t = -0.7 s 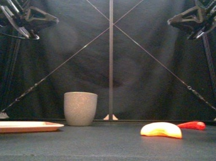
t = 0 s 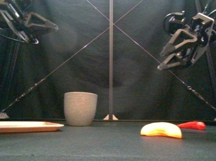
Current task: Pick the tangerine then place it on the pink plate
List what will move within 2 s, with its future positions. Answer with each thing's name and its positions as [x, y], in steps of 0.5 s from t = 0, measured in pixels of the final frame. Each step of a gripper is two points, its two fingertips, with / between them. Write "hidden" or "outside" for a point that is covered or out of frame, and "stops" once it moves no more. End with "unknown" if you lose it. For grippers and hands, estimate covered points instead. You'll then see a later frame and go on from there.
right gripper: [161, 55]/[159, 68] [159, 66]/[155, 89] [171, 114]/[158, 121] [164, 131]/[156, 127] [159, 132]/[155, 130]

